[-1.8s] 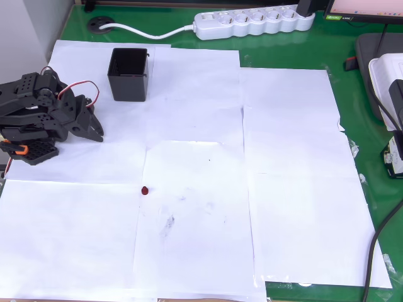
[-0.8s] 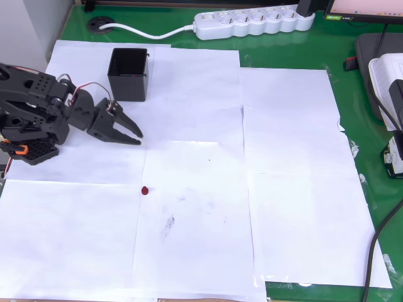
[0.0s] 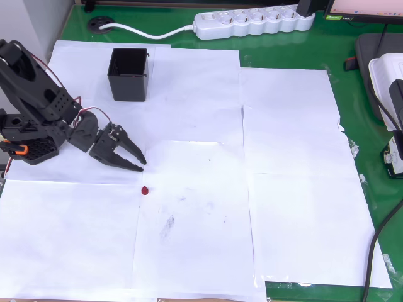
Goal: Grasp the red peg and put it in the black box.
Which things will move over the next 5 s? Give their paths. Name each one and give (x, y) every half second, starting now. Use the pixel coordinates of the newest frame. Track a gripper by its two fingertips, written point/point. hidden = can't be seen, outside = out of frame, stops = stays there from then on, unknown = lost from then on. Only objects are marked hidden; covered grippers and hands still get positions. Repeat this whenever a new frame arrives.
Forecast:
black robot gripper: (143, 170)/(145, 164) (138, 180)/(141, 173) (135, 183)/(138, 176) (135, 185)/(140, 177) (135, 187)/(144, 176) (137, 190)/(149, 172) (140, 194)/(153, 174) (144, 197)/(158, 172) (146, 198)/(161, 168) (147, 197)/(159, 171) (148, 195)/(156, 178)

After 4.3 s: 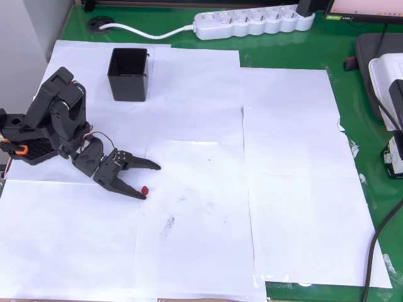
red peg: (145, 191) (146, 189) (148, 187) (154, 148) (162, 101) (170, 54) (124, 7) (125, 34) (126, 48) hidden hidden
black robot gripper: (146, 198)/(161, 168) (147, 196)/(157, 175) (148, 193)/(154, 183) (156, 155)/(158, 146) (165, 108)/(165, 98) (174, 61)/(171, 50) (128, 11)/(126, 6) (124, 39)/(128, 31) (123, 55)/(129, 45) (121, 62)/(131, 46) (120, 69)/(133, 46)

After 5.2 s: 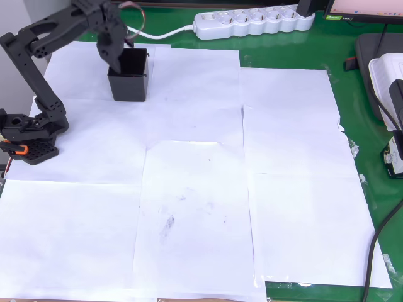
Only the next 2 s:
black robot gripper: (120, 72)/(133, 47) (116, 102)/(124, 87) (109, 132)/(112, 125) (101, 143)/(103, 136) (103, 142)/(105, 135)

